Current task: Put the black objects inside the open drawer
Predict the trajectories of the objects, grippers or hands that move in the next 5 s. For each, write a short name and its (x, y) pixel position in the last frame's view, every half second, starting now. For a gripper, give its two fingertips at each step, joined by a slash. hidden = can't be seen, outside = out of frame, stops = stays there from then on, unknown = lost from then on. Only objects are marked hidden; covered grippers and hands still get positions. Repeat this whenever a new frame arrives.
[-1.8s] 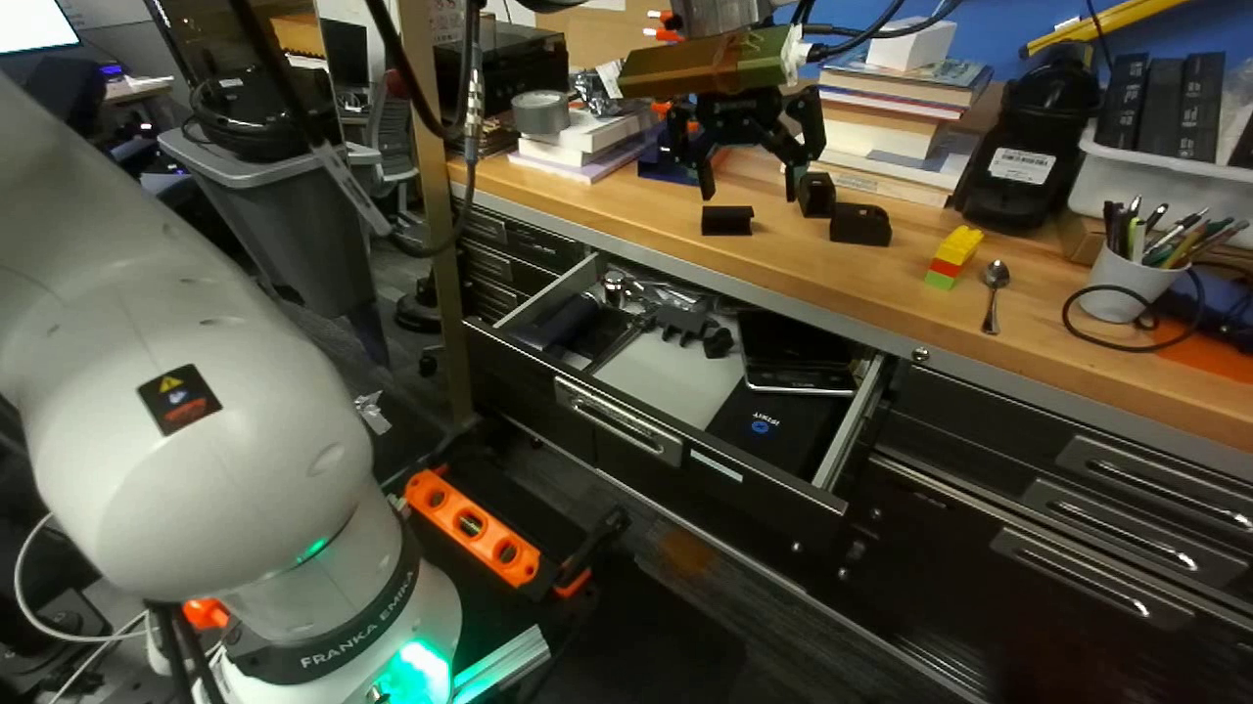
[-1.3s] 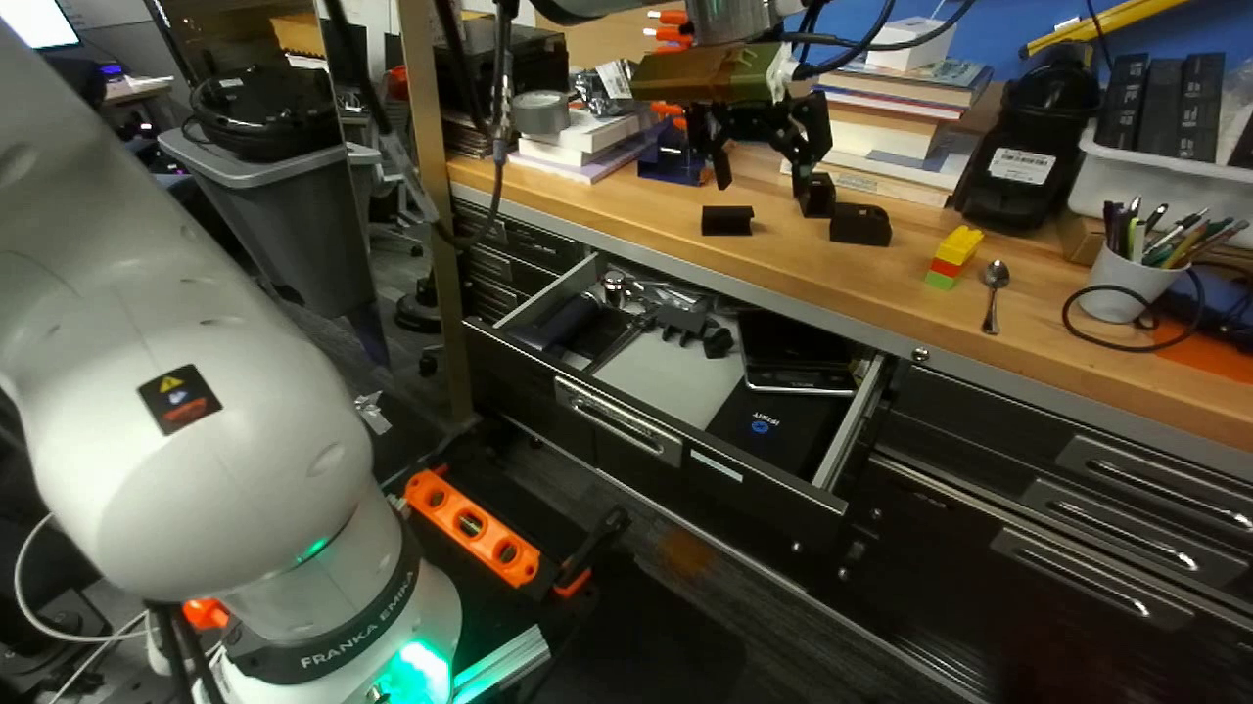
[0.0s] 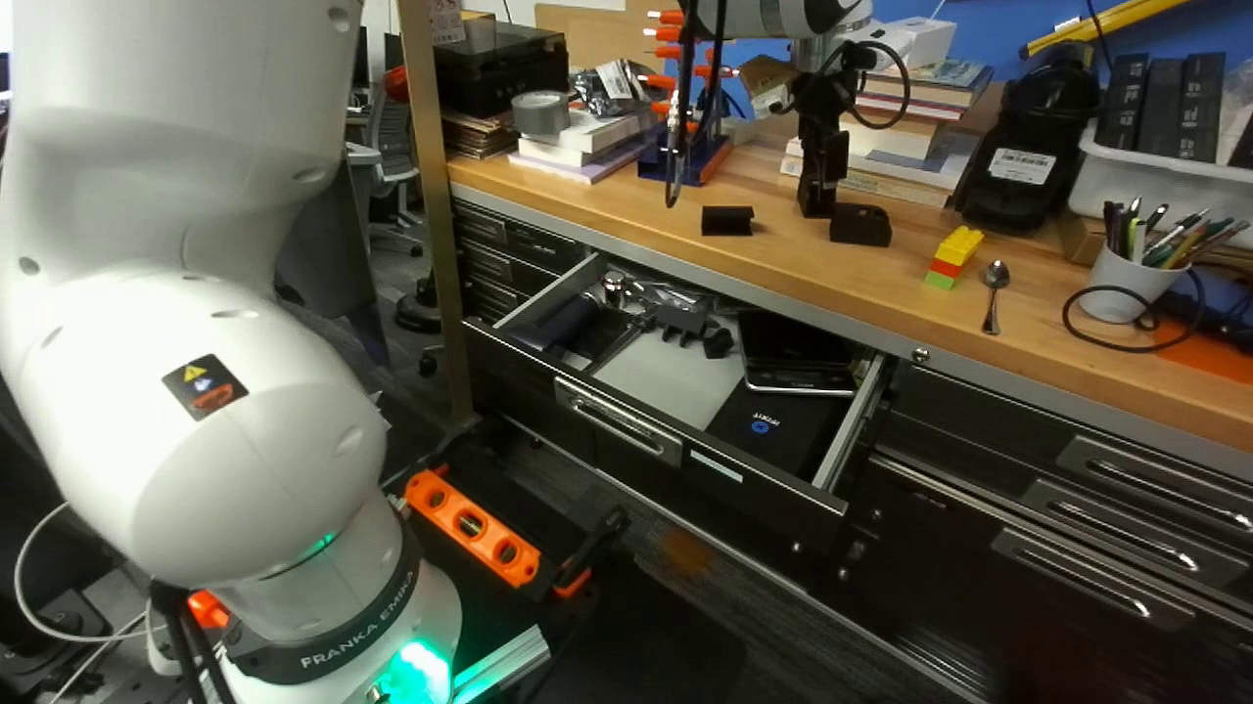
black wedge-shaped block: (859, 225) (859, 225) (859, 225) (863, 222) (859, 217) (801, 231) (735, 280) (711, 320) (708, 348) (706, 376) (705, 385)
gripper: (829, 201)/(812, 175) (855, 222)/(851, 194) (858, 244)/(856, 218) (863, 242)/(861, 227) (868, 234)/(859, 220) (815, 245)/(803, 232) (726, 298)/(708, 283) (738, 352)/(711, 337) (724, 383)/(697, 367) (734, 382)/(684, 354) (753, 280)/(698, 258)

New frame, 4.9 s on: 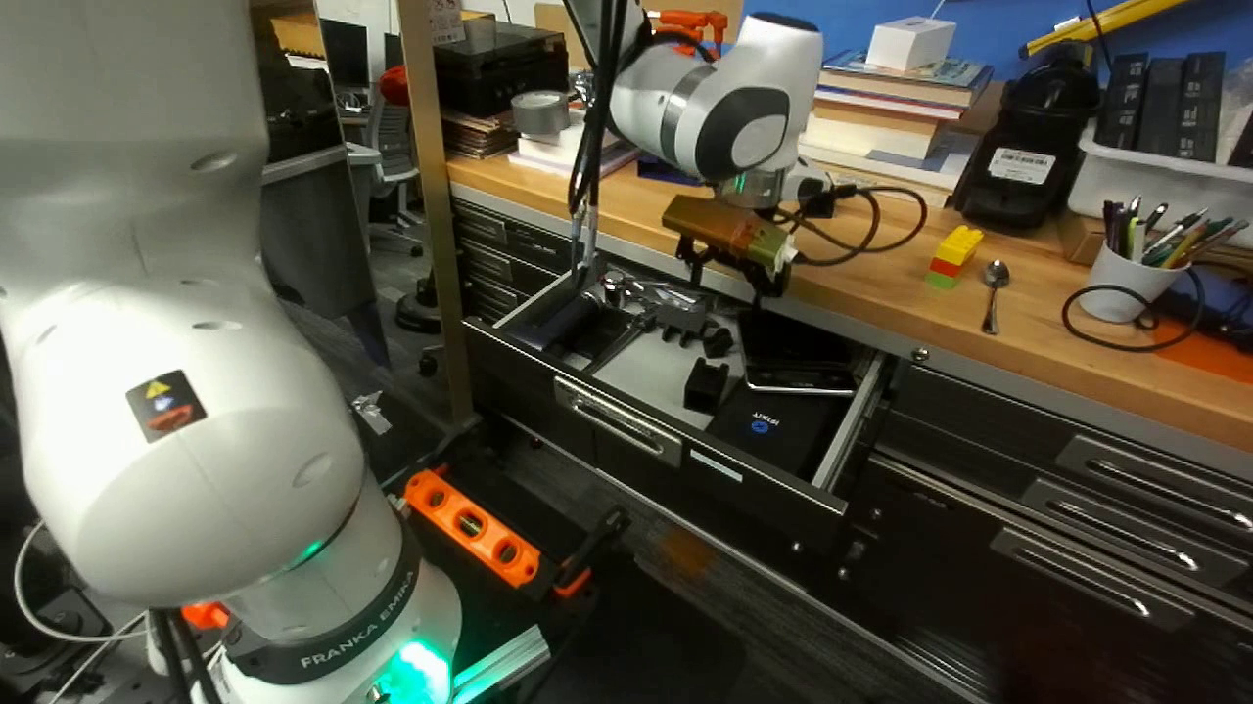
gripper: (752, 314)/(696, 292) (757, 221)/(711, 196) (726, 202)/(701, 178) (683, 215)/(671, 194) (713, 213)/(705, 190) (740, 231)/(732, 208) (750, 237)/(744, 214) (729, 234)/(724, 211) (731, 235)/(727, 212) (738, 245)/(734, 221) (739, 249)/(736, 235)

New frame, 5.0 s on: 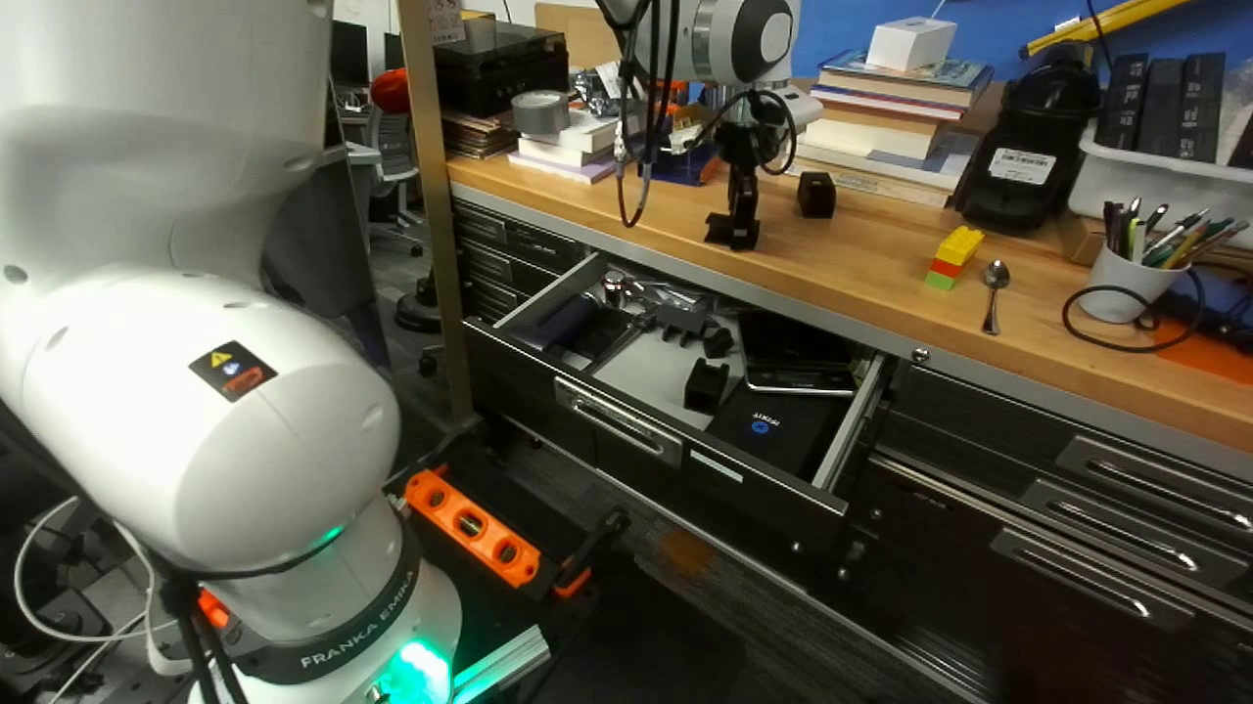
black oblong plastic part: (732, 231) (730, 241) (703, 270) (690, 309) (677, 349) (661, 352) (658, 359) (659, 368) stops
gripper: (739, 249)/(736, 235) (735, 254)/(732, 246) (710, 288)/(703, 278) (710, 345)/(694, 334) (695, 374)/(676, 363) (667, 366)/(648, 355) (667, 387)/(643, 372) (691, 368)/(644, 340) (713, 278)/(662, 256) (780, 187)/(721, 184) (832, 174)/(772, 177)

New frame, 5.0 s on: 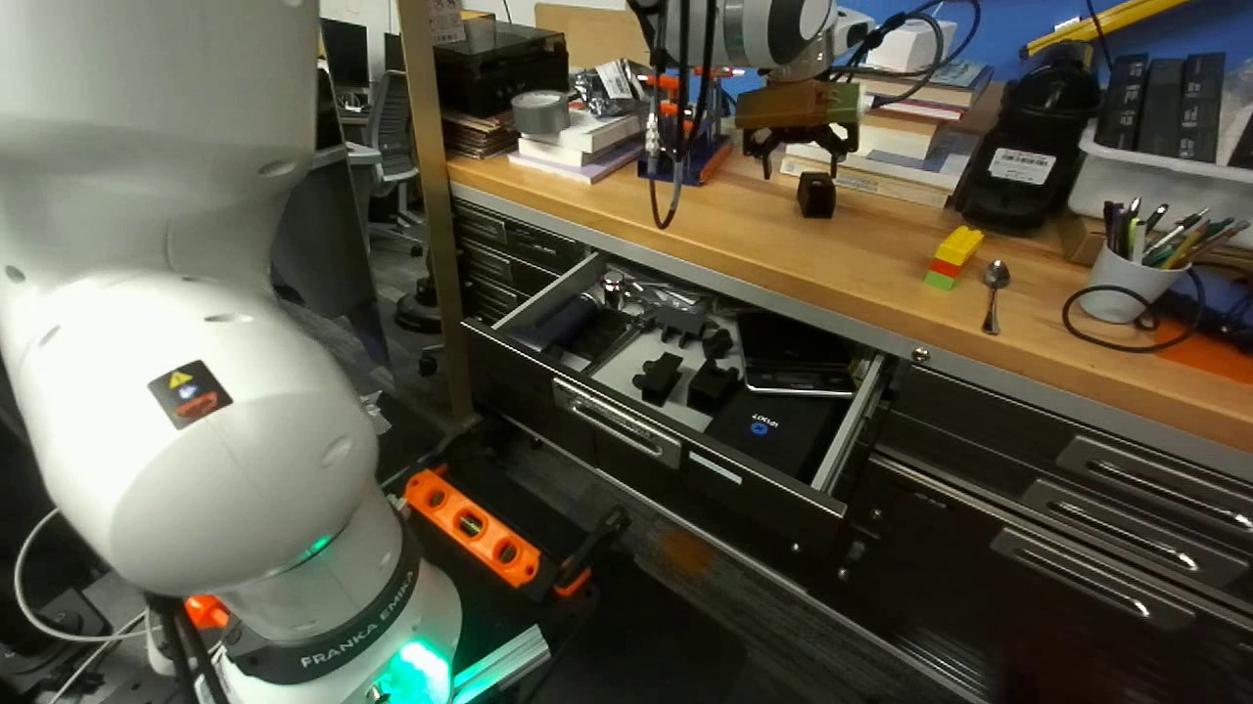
black cube-like block: (816, 194) (816, 194) (825, 196) (830, 195) (830, 187) (784, 194) (717, 223) (654, 272) (627, 313) (606, 340) (598, 344)
gripper: (832, 174)/(772, 177) (855, 191)/(798, 196) (849, 203)/(810, 205) (842, 204)/(813, 203) (850, 199)/(819, 196) (803, 209)/(772, 201) (734, 240)/(705, 229) (672, 285)/(646, 273) (652, 329)/(628, 315) (630, 342)/(608, 328) (608, 346)/(586, 330)

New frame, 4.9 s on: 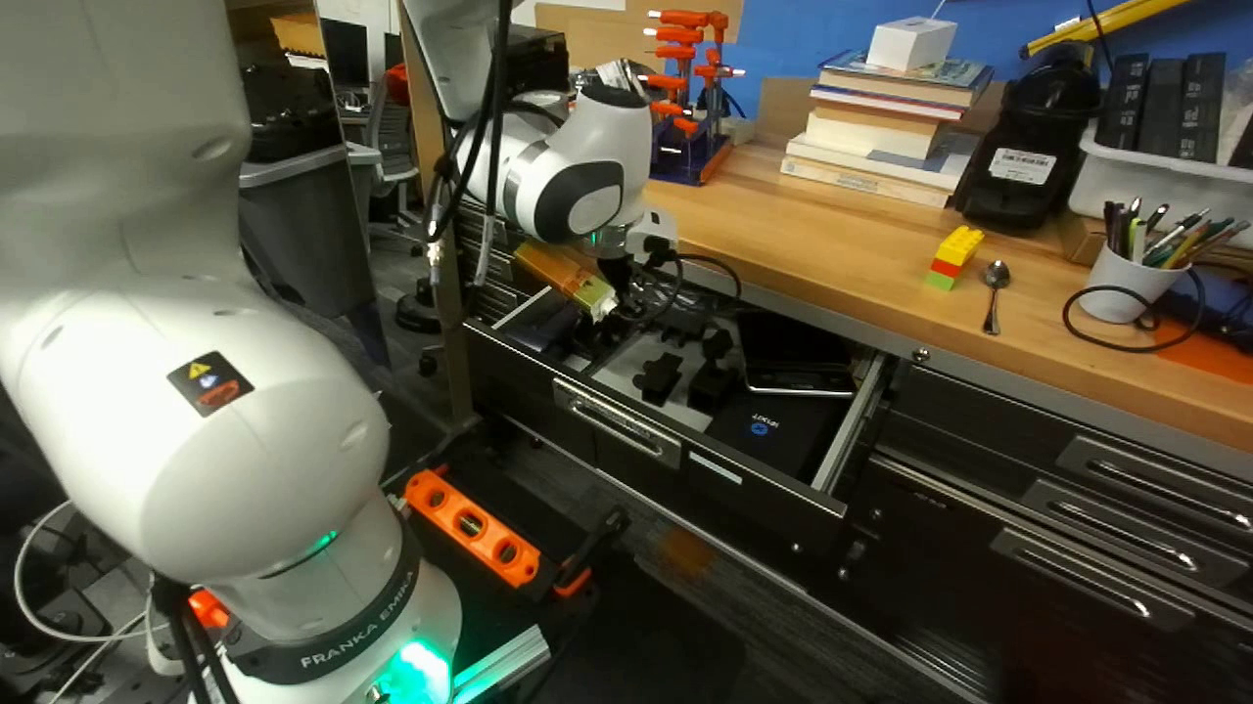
black wedge-shaped block: (713, 387) (713, 387) (713, 387) (713, 387) (713, 387) (713, 387) (713, 387) (716, 383) (724, 372) (744, 346) hidden
black oblong plastic part: (660, 377) (660, 377) (660, 377) (660, 377) (660, 377) (660, 377) (660, 377) (663, 374) (671, 364) (693, 338) hidden
black cube-like block: (595, 340) (604, 353) (605, 354) (605, 354) (605, 354) (605, 354) (605, 354) (609, 351) (621, 340) (644, 317) hidden
black drawer with metal handle: (675, 387) (675, 387) (675, 387) (675, 387) (675, 387) (675, 387) (675, 387) (678, 385) (687, 377) (708, 357) (720, 344)
gripper: (610, 344)/(589, 329) (621, 358)/(584, 330) (666, 342)/(626, 310) (722, 350)/(690, 316) (682, 374)/(679, 339) (589, 399)/(618, 367) (585, 392)/(622, 359) (590, 404)/(627, 371) (612, 391)/(641, 354) (648, 352)/(663, 314) (656, 340)/(662, 304)

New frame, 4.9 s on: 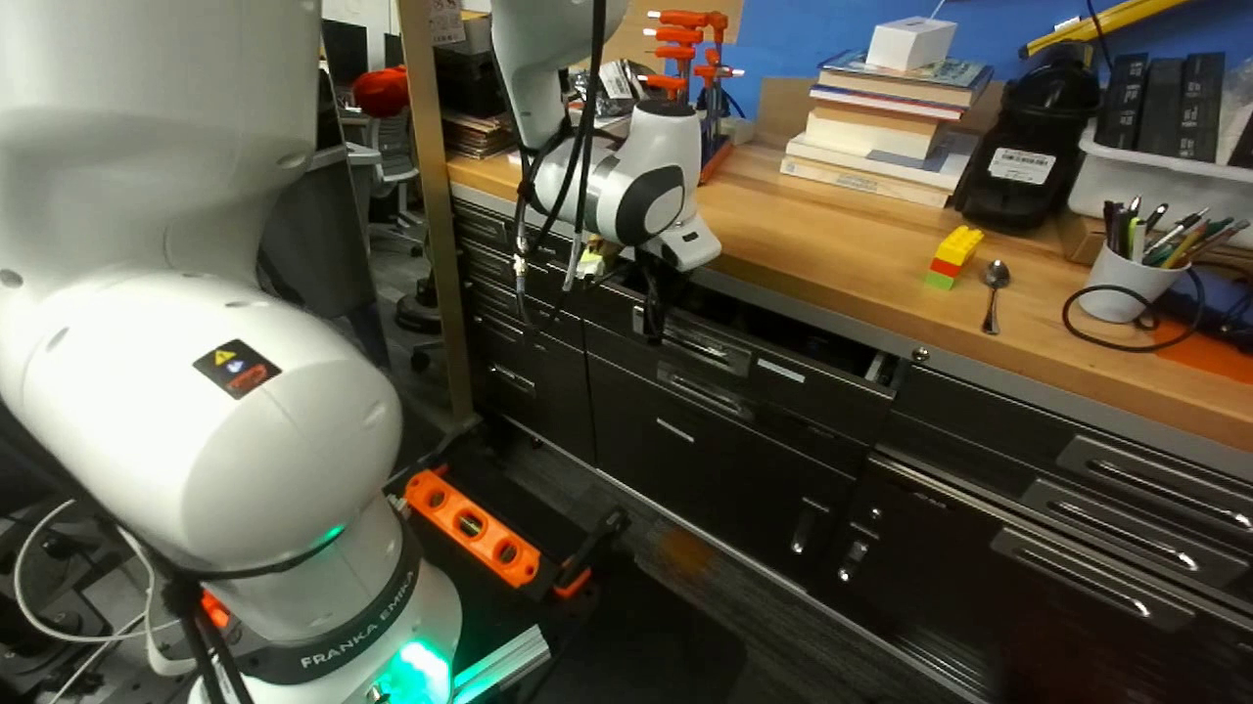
gripper: (655, 342)/(662, 305) (665, 308)/(665, 274) (661, 301)/(667, 280) (653, 356)/(667, 339) (655, 407)/(670, 383) (669, 422)/(684, 393) (677, 395)/(694, 365) (678, 397)/(690, 367) (690, 393)/(681, 362) (745, 328)/(706, 299) (819, 230)/(743, 211)

